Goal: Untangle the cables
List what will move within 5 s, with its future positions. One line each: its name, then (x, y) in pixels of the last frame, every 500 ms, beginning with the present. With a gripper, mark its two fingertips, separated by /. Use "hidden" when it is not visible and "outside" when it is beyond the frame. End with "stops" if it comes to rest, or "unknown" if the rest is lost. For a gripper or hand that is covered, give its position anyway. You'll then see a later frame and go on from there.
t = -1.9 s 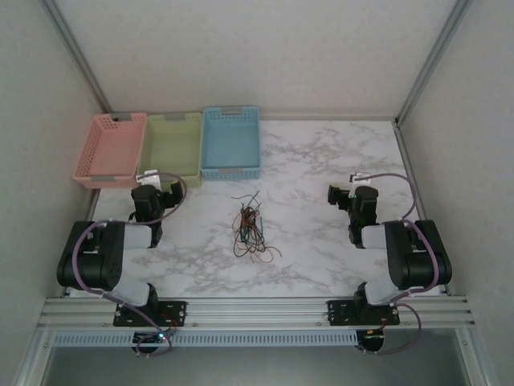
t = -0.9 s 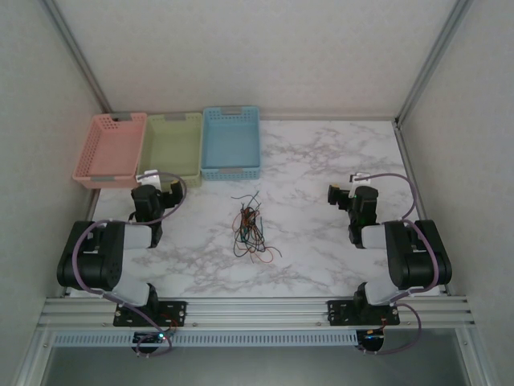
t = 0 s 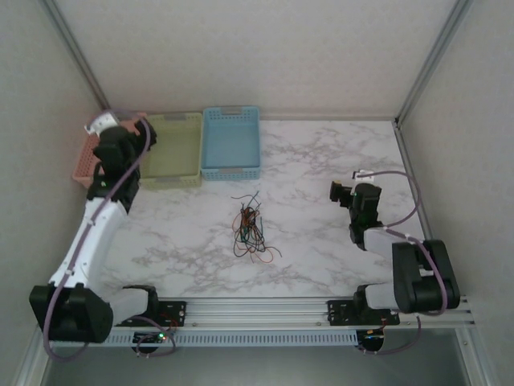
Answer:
pink plastic basket: (111, 150) (111, 150) (111, 150) (111, 150) (136, 150) (158, 149) (172, 148) (183, 147) (185, 147) (187, 147) (192, 147)
green plastic basket: (171, 150) (171, 150) (171, 150) (171, 150) (196, 149) (219, 149) (232, 151) (243, 152) (245, 153) (247, 154) (251, 156)
blue plastic basket: (230, 143) (230, 143) (230, 143) (230, 143) (253, 140) (274, 137) (288, 139) (299, 140) (303, 142) (306, 144) (313, 150)
robot's left gripper: (108, 143)/(136, 124) (111, 133)/(135, 118) (125, 154)/(146, 144) (141, 159)/(154, 153) (163, 152)/(168, 151) (192, 152)/(195, 152) (212, 152)/(214, 152) (212, 152)/(215, 152) (212, 152)/(215, 152) (217, 153)/(221, 153) (222, 156)/(234, 157)
robot's right gripper: (338, 181)/(366, 185) (359, 165)/(383, 180) (350, 176)/(373, 190) (349, 179)/(371, 193) (349, 179)/(371, 194) (348, 180)/(370, 195) (345, 182)/(367, 196) (332, 142)/(349, 149) (325, 144)/(335, 147) (331, 163)/(336, 164) (334, 173)/(344, 175)

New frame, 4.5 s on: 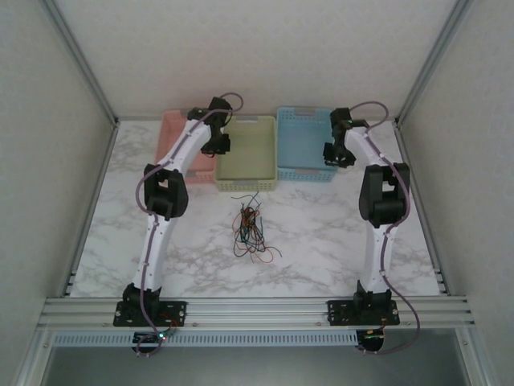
blue plastic basket: (306, 144) (313, 150) stops
robot's left gripper: (217, 153)/(220, 153) (222, 156)/(234, 157) (213, 154)/(239, 155) (174, 138)/(206, 133) (179, 220)/(201, 211) (178, 235)/(198, 225) (178, 236)/(198, 225) (178, 236)/(198, 225) (178, 236)/(198, 225) (178, 236)/(198, 225) (183, 232)/(202, 221)
robot's right gripper: (331, 163)/(336, 164) (334, 173)/(344, 175) (335, 152)/(355, 156) (308, 171)/(322, 174) (259, 208)/(268, 203) (248, 214)/(253, 207) (249, 217)/(254, 208) (251, 218)/(257, 208) (251, 215)/(257, 206) (252, 214)/(252, 214) (251, 200)/(251, 200)

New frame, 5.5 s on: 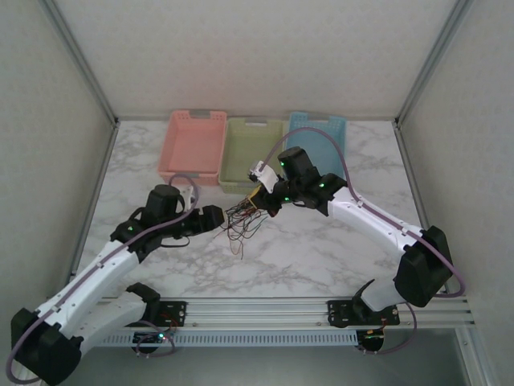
tangled multicoloured cable bundle: (243, 219) (243, 221) (241, 219) (239, 217) (238, 212) (231, 210) (217, 206) (198, 198) (197, 199) (177, 199) (173, 199)
thin red cable: (245, 219) (244, 220) (243, 217) (242, 215) (243, 209) (249, 199) (265, 182) (281, 169) (294, 173) (297, 180) (293, 195)
dark brown cable: (241, 214) (240, 216) (239, 213) (237, 211) (236, 207) (229, 205) (215, 201) (197, 196) (188, 199) (164, 197) (157, 189)
robot's left gripper: (207, 221)/(223, 215) (222, 210)/(236, 209) (231, 216)/(242, 215) (234, 218)/(240, 216) (235, 217)/(236, 217) (227, 220)/(228, 220) (207, 217)/(208, 217) (188, 215)/(189, 215) (166, 215)/(167, 215) (138, 211)/(139, 210) (134, 211)/(135, 210)
robot's right gripper: (249, 199)/(249, 199) (248, 200)/(248, 200) (248, 200)/(248, 200) (248, 199)/(248, 199) (251, 195)/(251, 195) (284, 167)/(284, 166) (333, 145)/(333, 145) (365, 142)/(365, 142) (393, 149)/(394, 149) (411, 154)/(411, 154) (403, 157)/(403, 157)

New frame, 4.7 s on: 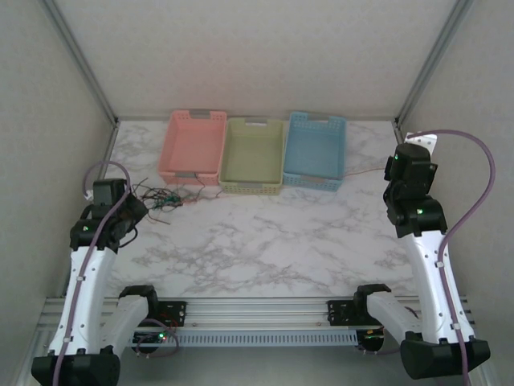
tangled multicoloured cable bundle: (163, 199) (179, 199) (189, 195) (189, 187) (187, 184) (187, 184) (184, 186) (181, 188) (163, 199) (145, 209) (166, 218)
thin red cable: (296, 183) (292, 203) (271, 226) (261, 227) (259, 226) (259, 226) (263, 226) (267, 227) (299, 221) (331, 216) (324, 189)
dark brown cable: (149, 195) (162, 185) (169, 181) (167, 174) (165, 171) (165, 170) (162, 172) (159, 175) (146, 182) (133, 189) (147, 195)
robot's left gripper: (130, 212)/(131, 211) (146, 207)/(147, 207) (155, 202)/(156, 201) (151, 194)/(152, 194) (149, 192)/(149, 192) (148, 192)/(148, 192) (147, 193)/(148, 192) (141, 196)/(142, 195) (126, 201)/(127, 201) (119, 206)/(120, 205) (133, 214)/(134, 214)
robot's right gripper: (415, 156)/(415, 156) (373, 160)/(373, 160) (324, 193)/(332, 194) (282, 202)/(293, 198) (222, 232)/(230, 224) (212, 237)/(216, 233) (215, 237)/(217, 234) (228, 228)/(228, 228) (284, 194)/(285, 193) (339, 179)/(339, 179) (335, 153)/(335, 153)

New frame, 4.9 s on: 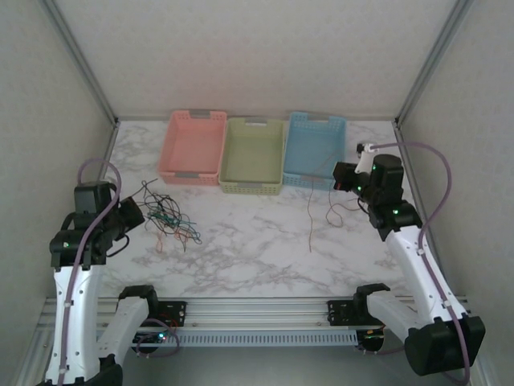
tangled multicoloured cable bundle: (166, 216) (164, 225) (165, 226) (166, 225) (166, 225) (166, 225) (166, 225) (179, 223) (187, 223) (190, 225) (191, 227)
thin red cable: (325, 201) (320, 140) (318, 101) (310, 118) (305, 145) (312, 147) (312, 155) stops
dark brown cable: (146, 195) (153, 196) (153, 196) (154, 196) (155, 196) (155, 196) (155, 196) (180, 196) (195, 194) (202, 193) (201, 192)
robot's left gripper: (131, 212)/(132, 212) (136, 213)/(136, 212) (137, 214)/(138, 213) (138, 214)/(139, 213) (139, 214)/(140, 214) (139, 214)/(140, 214) (139, 214)/(140, 213) (159, 212)/(160, 212) (180, 203)/(180, 203) stops
robot's right gripper: (335, 164)/(335, 164) (333, 91)/(333, 91) (334, 21)/(334, 21) (319, 36)/(319, 36) (314, 104)/(315, 104) (320, 103)/(320, 103) (311, 123)/(323, 125) (297, 130)/(310, 131) (258, 182)/(270, 172) (219, 207)/(227, 186) (218, 200)/(218, 198)

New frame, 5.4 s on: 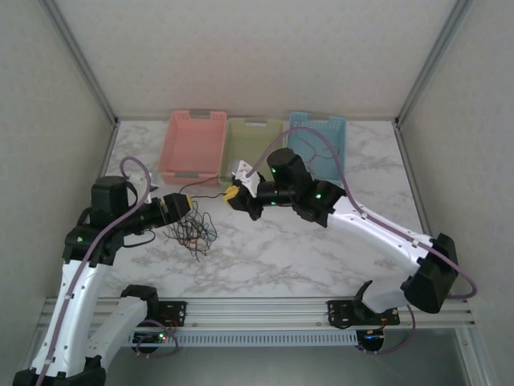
tangled multicoloured cable bundle: (192, 228) (192, 229) (192, 229) (192, 229) (192, 229) (192, 229) (192, 229) (192, 229) (210, 230) (253, 232) (253, 229)
dark brown cable: (201, 191) (226, 170) (250, 149) (259, 151) (263, 159) stops
robot's left gripper: (176, 207)/(189, 202) (166, 208)/(184, 200) (154, 211)/(174, 202) (153, 214)/(172, 205) (153, 214)/(172, 206) (152, 214)/(171, 206) (152, 214)/(171, 206) (152, 214)/(171, 206) (152, 214)/(171, 206) (157, 213)/(173, 206) (195, 220)/(207, 214)
robot's right gripper: (222, 198)/(223, 198) (248, 194)/(248, 193) (262, 159)/(262, 159) (261, 146)/(262, 146) (249, 147)/(264, 146) (212, 186)/(225, 180) (198, 225)/(209, 219) (204, 225)/(205, 224) (209, 208)/(209, 208) (242, 181)/(242, 181) (246, 170)/(246, 169)

